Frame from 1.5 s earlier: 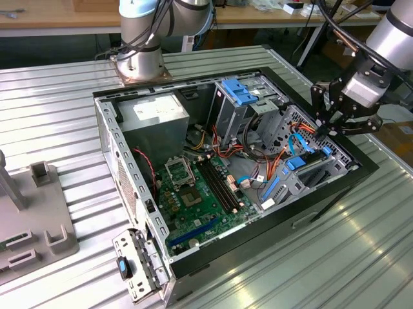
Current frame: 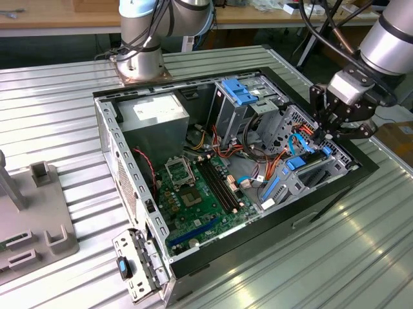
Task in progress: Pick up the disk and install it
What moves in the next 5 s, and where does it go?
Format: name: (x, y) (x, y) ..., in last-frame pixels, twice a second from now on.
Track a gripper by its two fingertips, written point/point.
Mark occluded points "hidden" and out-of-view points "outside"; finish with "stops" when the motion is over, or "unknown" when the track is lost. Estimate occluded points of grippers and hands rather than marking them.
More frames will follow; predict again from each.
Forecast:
black SATA power connector with coloured wires: (316, 137) (316, 138) (316, 140) (314, 141) (314, 142) (315, 143) stops
gripper: (318, 138)/(320, 140) (318, 140)/(321, 142) (319, 141)/(321, 143) (317, 142)/(319, 144) (318, 143)/(321, 146) (320, 146)/(322, 148) (319, 147)/(321, 149) stops

